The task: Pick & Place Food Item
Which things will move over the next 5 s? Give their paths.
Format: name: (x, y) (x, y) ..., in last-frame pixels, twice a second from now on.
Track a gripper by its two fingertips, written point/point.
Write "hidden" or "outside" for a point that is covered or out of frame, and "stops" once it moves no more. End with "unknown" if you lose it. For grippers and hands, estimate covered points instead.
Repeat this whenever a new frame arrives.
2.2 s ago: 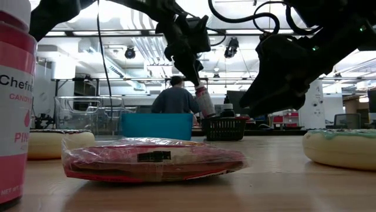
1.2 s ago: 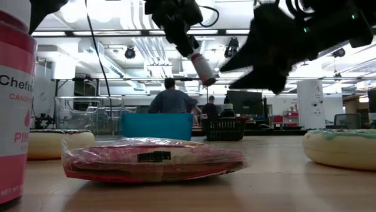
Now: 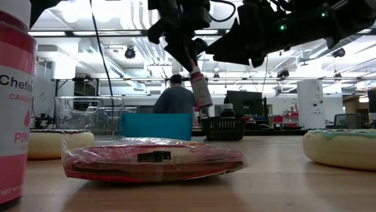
red food coloring bottle: (200, 87) (203, 85) (210, 82) (218, 80) (220, 79) (220, 79) (220, 79) (220, 79) (217, 72) (214, 62) (216, 68)
robot's left gripper: (194, 71)/(189, 70) (197, 70)/(192, 69) (202, 67)/(197, 67) (209, 63)/(204, 62) (211, 62)/(206, 61) (210, 62)/(205, 61) (211, 62)/(206, 62) (212, 63)/(203, 63) (196, 18)/(193, 17) (177, 11)/(174, 8) (153, 17)/(151, 14)
robot's right gripper: (206, 53)/(213, 59) (205, 59)/(213, 63) (205, 62)/(213, 65) (206, 63)/(212, 65) (207, 67)/(212, 68) (207, 67)/(211, 68) (207, 67)/(211, 68) (207, 67)/(212, 68) (207, 64)/(211, 67) (207, 46)/(212, 51) (207, 49)/(213, 54)

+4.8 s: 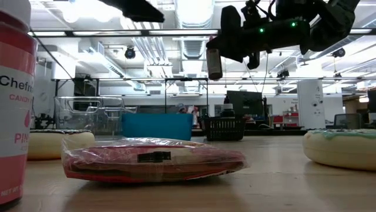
red food coloring bottle: (213, 59) (220, 81) (214, 84) (212, 92) (211, 99) (212, 106) (211, 112) (211, 117) stops
robot's left gripper: (163, 20)/(162, 17) (148, 12)/(146, 8) (151, 11)/(150, 8) stops
robot's right gripper: (207, 47)/(213, 52) (211, 69)/(217, 72) (207, 72)/(213, 74) (205, 76)/(211, 80) (204, 88)/(211, 90) (205, 88)/(212, 90) (203, 104)/(210, 105) (201, 107)/(209, 108) (200, 107)/(210, 109) (199, 104)/(210, 106) (199, 87)/(209, 88)

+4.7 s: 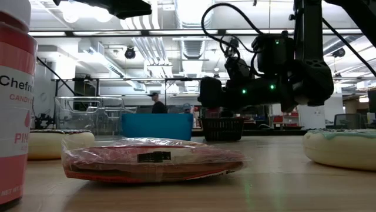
robot's left gripper: (151, 12)/(150, 8) (152, 10)/(150, 6) (150, 15)/(148, 11) (140, 29)/(134, 19) (126, 1)/outside outside outside outside outside outside outside
robot's right gripper: (199, 100)/(209, 101) (200, 68)/(211, 70) (211, 13)/(220, 18) outside (227, 2)/(232, 12) (228, 12)/(232, 21) outside/(229, 18) outside outside outside outside

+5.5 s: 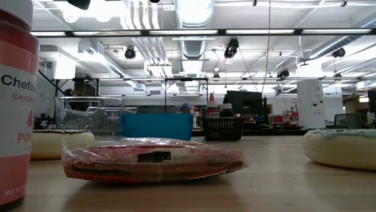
pink candy color bottle: (14, 101) (14, 101) (14, 101) (14, 101) (14, 101) (11, 94) (19, 78) (56, 65) (92, 53) (133, 58) (131, 43)
plastic-wrapped red food packet: (154, 160) (154, 160) (154, 160) (154, 160) (154, 160) (154, 160) (160, 159) (173, 157) (186, 156) (192, 155) (192, 155)
robot's right gripper: outside outside outside outside outside outside outside outside outside (121, 1)/(121, 1) outside

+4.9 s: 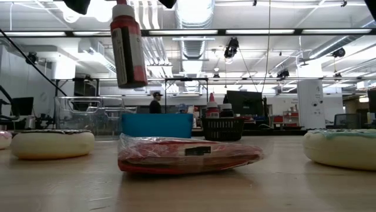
pink candy color bottle: (128, 44) (140, 40) (155, 58) (172, 59) (189, 64) (199, 76) (206, 87) (203, 94) (207, 103) (207, 112) (208, 115)
robot's left gripper: outside outside outside outside (110, 3)/outside (113, 13)/(107, 11) stops
robot's right gripper: outside outside (149, 23)/(149, 23) (170, 36)/(170, 36) (186, 37)/(186, 37) (194, 60)/(194, 61) (202, 66)/(202, 66) (199, 73)/(199, 73) (202, 83)/(202, 83) (202, 92)/(202, 92) (203, 97)/(203, 97)

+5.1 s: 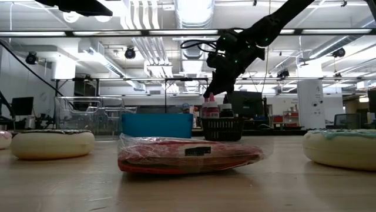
robot's left gripper: (113, 13)/(107, 11) (113, 13)/(107, 11) (113, 13)/(107, 11) (113, 13)/(107, 11) (113, 13)/(107, 11) (113, 15)/(108, 14) (114, 18)/(109, 15) (110, 23)/(102, 16) (110, 21)/(102, 14) (109, 24)/(102, 17) (80, 36)/(63, 16)
robot's right gripper: (204, 96)/(204, 96) (206, 97)/(207, 98) (205, 95)/(207, 98) (202, 88)/(204, 91) (199, 79)/(201, 83) (194, 54)/(195, 59) (200, 0)/(198, 7) outside (222, 5)/(220, 11) outside outside/(211, 2)

